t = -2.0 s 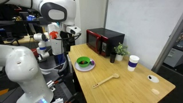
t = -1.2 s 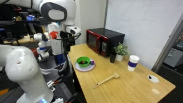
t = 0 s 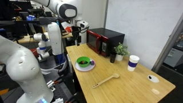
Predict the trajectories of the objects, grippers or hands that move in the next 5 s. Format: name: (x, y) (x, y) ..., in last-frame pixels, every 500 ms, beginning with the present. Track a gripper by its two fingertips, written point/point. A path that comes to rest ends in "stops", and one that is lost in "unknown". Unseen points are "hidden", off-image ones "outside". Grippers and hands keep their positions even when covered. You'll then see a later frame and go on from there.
gripper: (79, 45)/(75, 41) (85, 39)/(81, 36) (86, 39)/(82, 36) (87, 38)/(83, 35) (90, 38)/(86, 35) (94, 39)/(90, 37) (97, 40)/(93, 38) (98, 41)/(93, 39) (99, 40)/(94, 38) (99, 40)/(95, 38) (99, 40)/(96, 39)

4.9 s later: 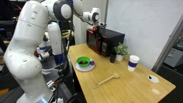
red and black microwave door: (93, 41) (93, 41) (93, 41) (92, 42) (90, 42) (88, 43) (86, 43) (85, 43) (85, 43) (86, 43) (87, 43)
gripper: (99, 40)/(96, 39) (98, 41)/(97, 40) (98, 41)/(97, 40) (95, 41)/(94, 41) (90, 42)/(90, 41) (86, 43)/(85, 41) (82, 41)/(81, 38) (78, 34)/(77, 32) (81, 30)/(79, 28) (90, 28)/(86, 27) (96, 32)/(93, 30)

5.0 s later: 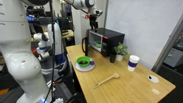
red and black microwave door: (87, 43) (87, 43) (87, 43) (83, 42) (80, 42) (79, 41) stops
gripper: (96, 32)/(93, 30) (98, 37)/(94, 35) (94, 40)/(90, 38) (90, 40)/(86, 39) (87, 41)/(82, 40) (85, 40)/(80, 40) (85, 40)/(80, 40) (87, 40)/(82, 40) (91, 38)/(87, 37) (89, 40)/(87, 37) (90, 42)/(89, 39)

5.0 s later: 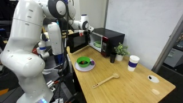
gripper: (90, 42)/(89, 39) (93, 44)/(92, 40) (93, 44)/(93, 40) (94, 45)/(93, 41) (94, 45)/(93, 41) (94, 45)/(94, 40) (94, 45)/(94, 40) (94, 45)/(94, 40) (94, 45)/(95, 40) (95, 45)/(96, 41) (96, 46)/(97, 41)

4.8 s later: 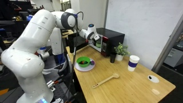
pale green bowl: (99, 44) (99, 44) (99, 44) (99, 44) (99, 44) (98, 44) (98, 43) (96, 43) (95, 43) (93, 44) (92, 45)
gripper: (96, 46)/(97, 41) (96, 46)/(97, 41) (96, 46)/(98, 41) (96, 46)/(98, 42) (96, 45)/(97, 44) (96, 45)/(97, 44) (96, 45)/(96, 44) (94, 44)/(94, 44) (92, 45)/(92, 45) (90, 46)/(90, 46) (89, 47)/(90, 47)

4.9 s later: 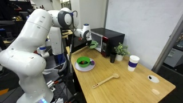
pale green bowl: (93, 45) (92, 46) (90, 47) (90, 49) (89, 50) (89, 51) (88, 50) (88, 48) (89, 46) stops
gripper: (89, 47)/(90, 47) (89, 48)/(89, 48) (87, 49)/(88, 49) (86, 51)/(87, 50) (86, 51)/(86, 51) (85, 52)/(85, 52) (84, 52)/(85, 52) (84, 50)/(84, 50) (84, 48)/(84, 48) stops

